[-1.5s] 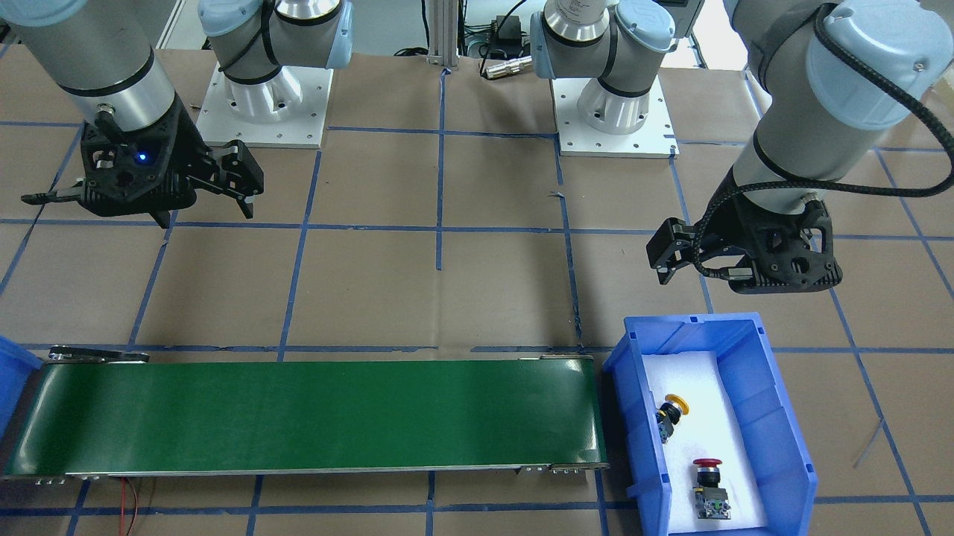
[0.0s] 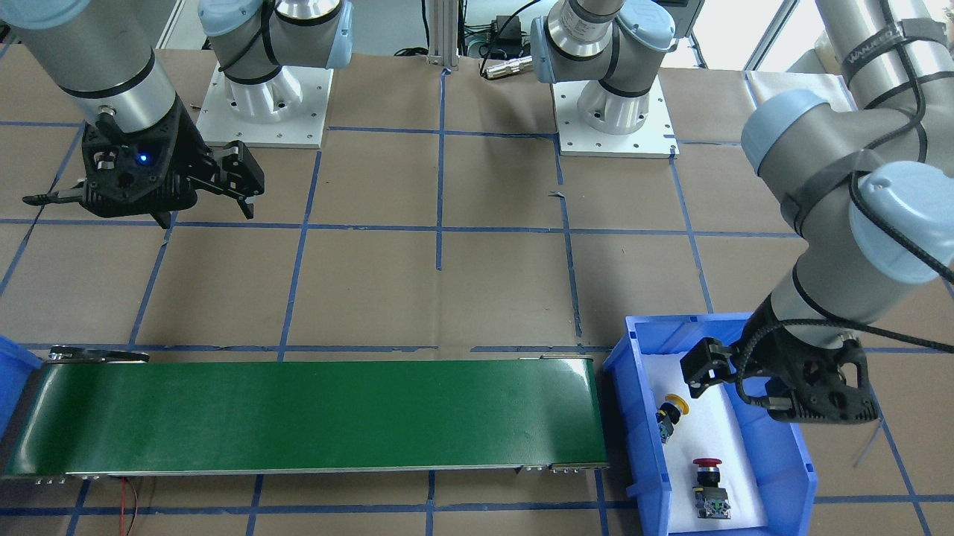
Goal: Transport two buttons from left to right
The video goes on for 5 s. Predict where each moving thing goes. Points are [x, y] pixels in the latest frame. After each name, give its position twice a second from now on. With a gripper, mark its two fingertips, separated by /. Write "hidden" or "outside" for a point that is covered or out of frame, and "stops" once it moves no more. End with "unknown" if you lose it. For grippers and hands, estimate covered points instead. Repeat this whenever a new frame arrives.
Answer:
red-capped push button: [711, 488] [711, 488] [711, 488] [711, 488] [711, 488] [712, 486] [724, 465] [724, 445] [671, 428] [618, 411] [578, 410]
robot's left gripper: [764, 392]/[693, 390] [759, 452]/[692, 451] [746, 481]/[682, 479] [740, 492]/[686, 489] [729, 502]/[679, 496] [723, 502]/[682, 498] [729, 502]/[701, 499] [756, 455]/[724, 453] [717, 399]/[683, 398] [630, 386]/[597, 386] [587, 412]/[556, 412]

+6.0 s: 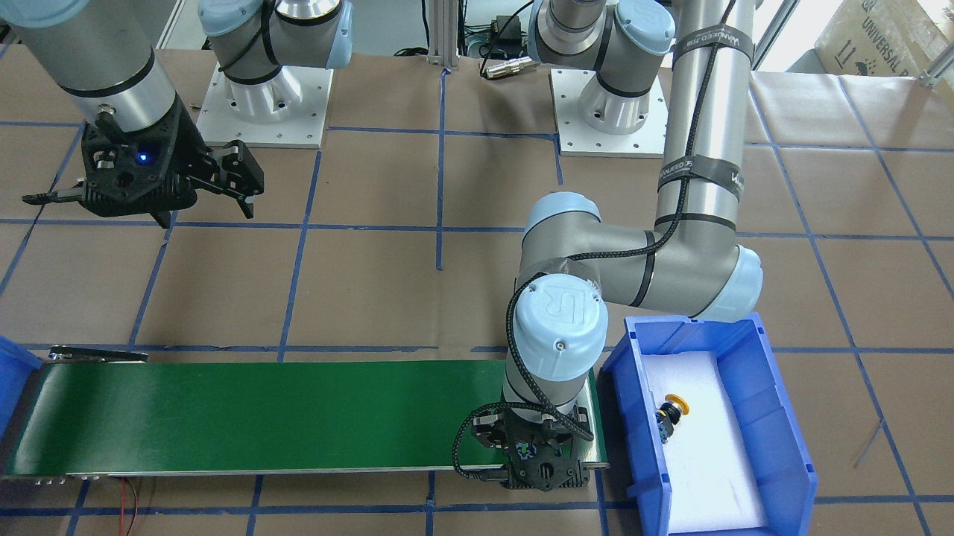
red-capped push button: [523, 442] [515, 443] [506, 444] [495, 444] [484, 444] [474, 444] [465, 444] [455, 444] [446, 444] [436, 444] [425, 445]
robot's left gripper: [537, 447]/[509, 448] [558, 455]/[497, 457] [631, 417]/[559, 421] [730, 356]/[653, 363] [765, 387]/[686, 375] [814, 409]/[738, 376] [793, 428]/[726, 388] [749, 440]/[695, 403] [720, 440]/[682, 411] [710, 437]/[674, 410] [700, 424]/[664, 398]

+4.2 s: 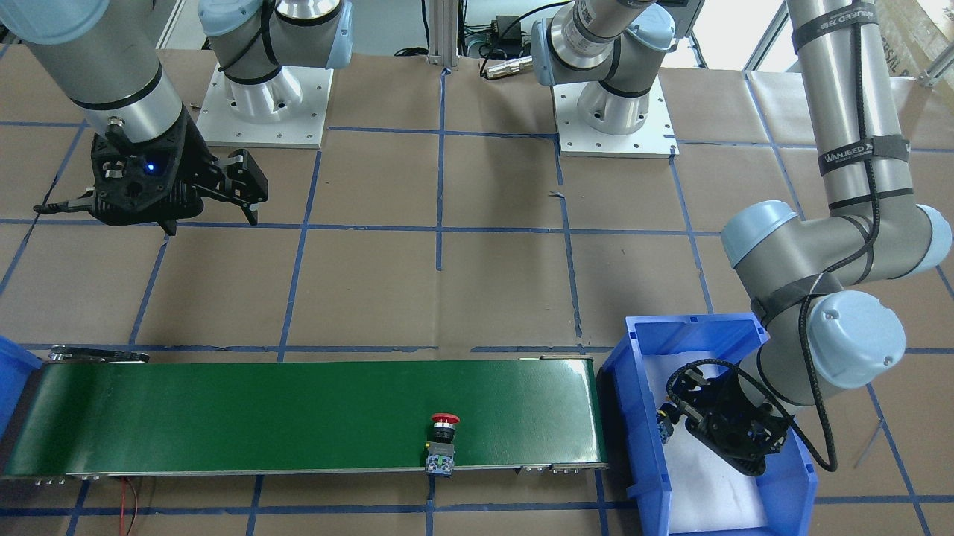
red-capped push button: [441, 444] [431, 444] [421, 445] [410, 445] [399, 445] [390, 445] [383, 445] [370, 446] [360, 447] [352, 447] [344, 448]
yellow-capped push button: [669, 417] [669, 417] [669, 417] [669, 417] [669, 417] [673, 422] [680, 421] [705, 415] [687, 415] [645, 419] [604, 423]
robot's left gripper: [714, 439]/[678, 412] [704, 431]/[668, 404] [699, 422]/[663, 396] [692, 419]/[657, 395] [688, 420]/[657, 398] [683, 417]/[664, 404] [695, 414]/[675, 402] [717, 407]/[696, 394] [738, 397]/[713, 387] [702, 400]/[676, 389] [601, 414]/[577, 404]
robot's right gripper: [253, 223]/[179, 231] [252, 225]/[178, 234] [252, 224]/[178, 233] [251, 232]/[177, 239] [267, 281]/[197, 281] [305, 372]/[242, 371] [370, 442]/[307, 440] [379, 454]/[313, 453] [387, 448]/[323, 447] [380, 449]/[327, 449] [353, 447]/[325, 449]

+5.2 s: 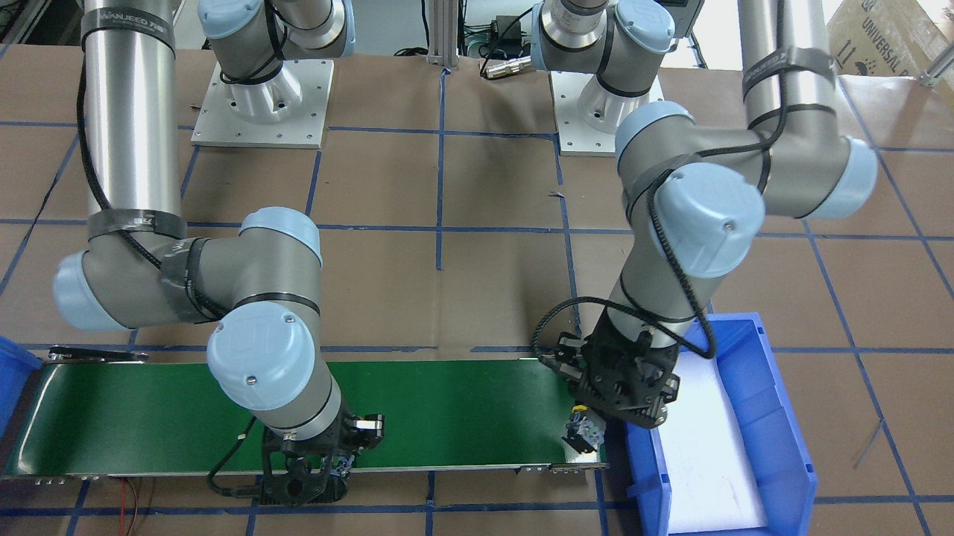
yellow-capped push button: [589, 424] [570, 436] [552, 447] [544, 446] [535, 445] [525, 446] [516, 447] [507, 447] [498, 447] [489, 447] [480, 447]
robot's left gripper: [580, 428]/[558, 419] [579, 437]/[557, 428] [615, 431]/[557, 409] [641, 423]/[573, 398] [671, 402]/[599, 378] [678, 357]/[604, 333] [712, 327]/[634, 309] [713, 324]/[636, 308] [699, 323]/[624, 315] stops
robot's right gripper: [320, 445]/[291, 447] [164, 436]/[131, 442] outside outside outside outside outside outside outside outside outside

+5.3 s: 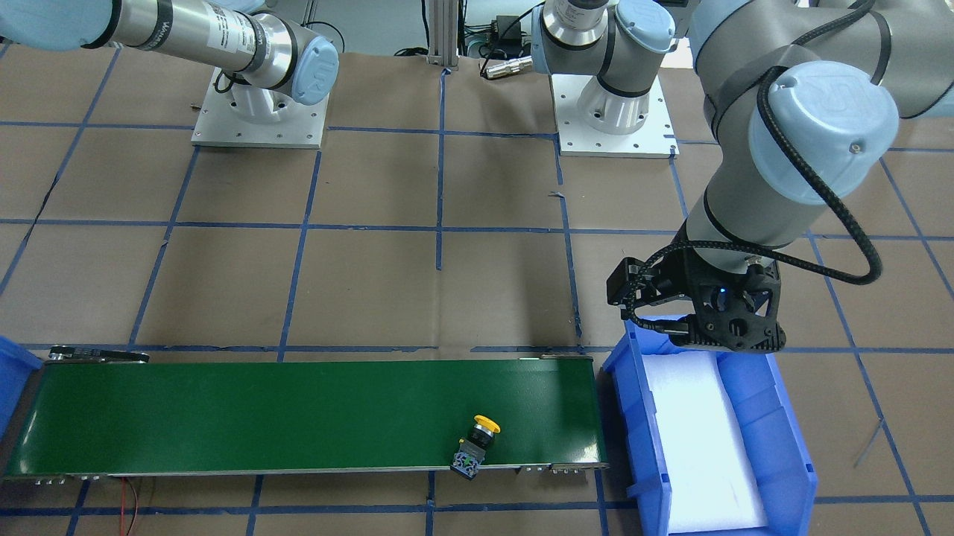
yellow-capped push button: [474, 447] [464, 447] [454, 447] [445, 447] [435, 448] [425, 448] [417, 448] [408, 448] [400, 448] [392, 448] [357, 450]
robot's right gripper: outside outside [20, 469]/outside [179, 480]/[108, 500] [278, 476]/[218, 474] [330, 464]/[279, 446] [378, 462]/[329, 441] [398, 464]/[349, 443] [406, 471]/[356, 450] [404, 474]/[355, 454] [391, 470]/[360, 459]

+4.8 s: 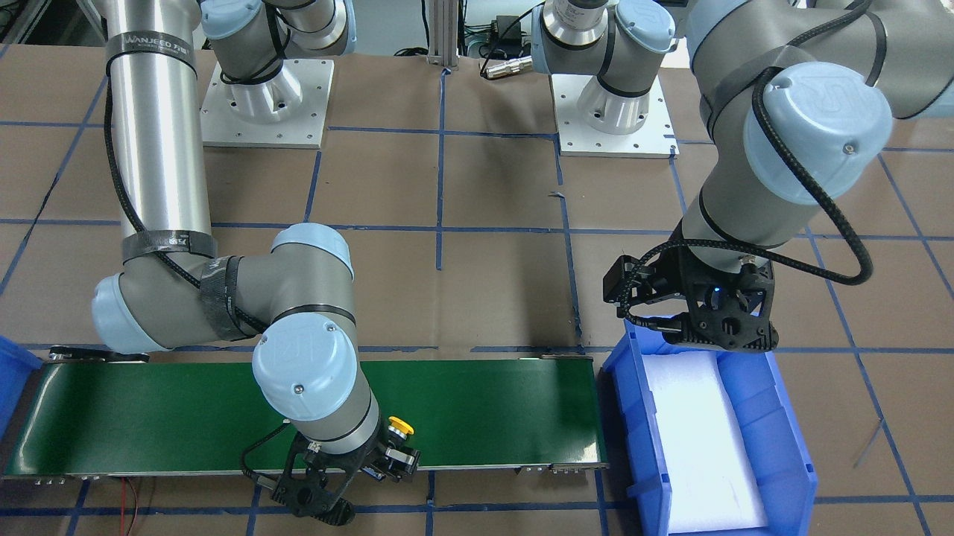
yellow-capped push button: [388, 448] [323, 452] [258, 456] hidden hidden hidden hidden hidden hidden hidden hidden
robot's right gripper: [399, 474]/[355, 457] [386, 467]/[360, 459] [291, 479]/[261, 475] [105, 474]/[70, 477] outside outside outside outside outside outside outside

